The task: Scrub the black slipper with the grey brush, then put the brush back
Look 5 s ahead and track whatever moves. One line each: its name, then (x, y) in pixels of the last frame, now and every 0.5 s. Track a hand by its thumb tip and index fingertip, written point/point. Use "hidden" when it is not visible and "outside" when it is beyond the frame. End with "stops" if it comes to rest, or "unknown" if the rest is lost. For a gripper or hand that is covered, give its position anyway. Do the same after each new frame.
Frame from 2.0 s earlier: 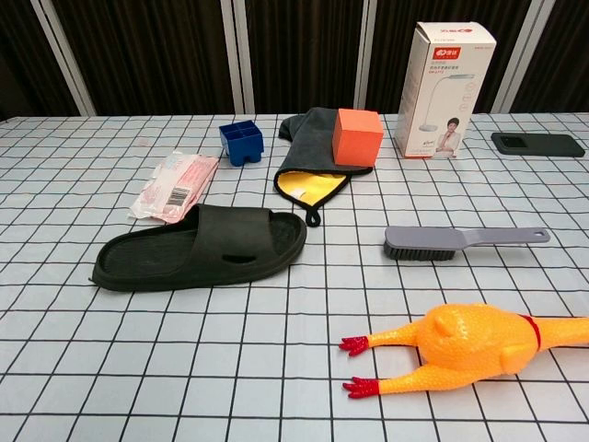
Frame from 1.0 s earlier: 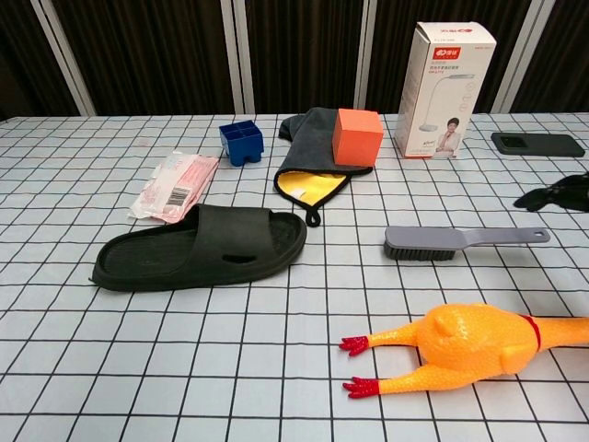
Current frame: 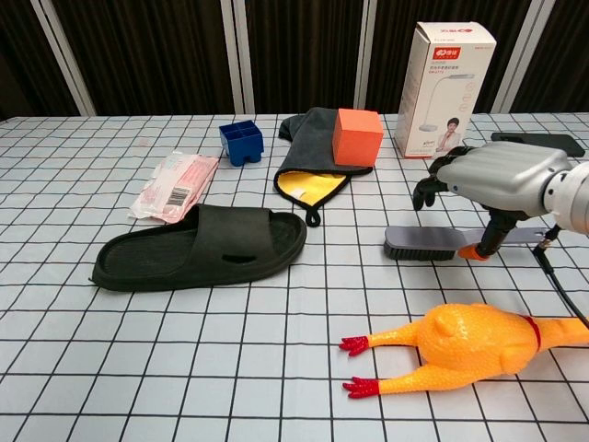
grey brush: (463, 242) (463, 242) (463, 242) (460, 242) (460, 241) (463, 241) (463, 242) (462, 239) (439, 227) (387, 221) (348, 220)
left robot hand: outside outside outside outside outside outside outside outside outside (67, 260)/(117, 205) (105, 290)/(153, 245)
right robot hand: (460, 252)/(418, 208) (433, 262)/(397, 220) (433, 264)/(396, 230) (432, 262)/(399, 233) (430, 256)/(401, 230) (434, 257)/(408, 232) (433, 259)/(408, 233) (433, 256)/(407, 230) (409, 243)/(383, 217) (356, 234)/(330, 206) (316, 233)/(292, 205)

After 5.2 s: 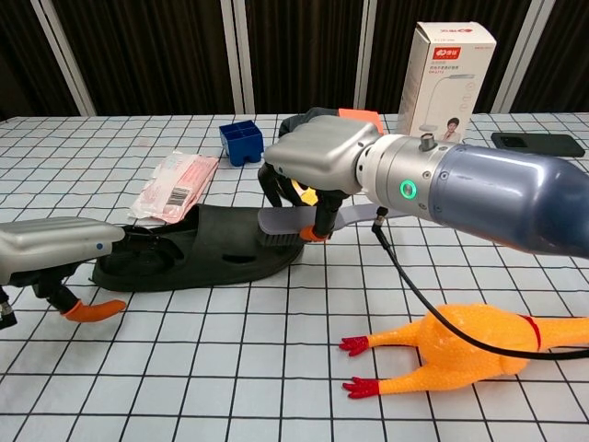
grey brush: (333, 220) (304, 212) (281, 221) (285, 227) (311, 227) (279, 229) (265, 231) (279, 229) (286, 221) (292, 206) (346, 171)
left robot hand: (123, 305)/(171, 264) (128, 305)/(175, 265) (133, 303)/(180, 265) (135, 306)/(183, 267) (131, 312)/(181, 270) (136, 308)/(183, 269) (139, 308)/(185, 268) (136, 310)/(183, 269) (132, 310)/(180, 270) (127, 308)/(176, 269) (117, 288)/(164, 247)
right robot hand: (302, 233)/(278, 205) (271, 224)/(249, 194) (251, 234)/(228, 203) (254, 239)/(233, 208) (281, 235)/(260, 205) (251, 242)/(229, 211) (239, 244)/(216, 213) (260, 244)/(237, 213) (277, 235)/(254, 205) (283, 218)/(260, 190) (343, 183)/(322, 152)

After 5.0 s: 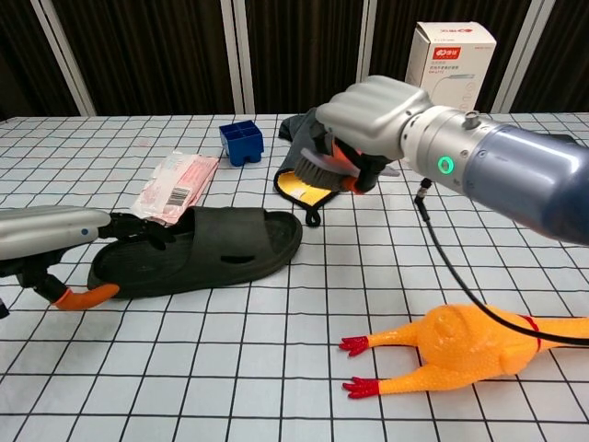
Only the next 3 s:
grey brush: (346, 171) (467, 166) (525, 199) (541, 221) (547, 237) stops
left robot hand: (117, 288)/(164, 247) (75, 257)/(136, 154) (21, 263)/(81, 156) (7, 267)/(67, 158) (2, 270)/(61, 159) (0, 268)/(54, 155) outside
right robot hand: (343, 183)/(322, 152) (463, 178)/(445, 147) (521, 206)/(500, 181) (536, 236)/(496, 195) (538, 257)/(481, 201) (531, 236)/(471, 180) (534, 187)/(466, 108)

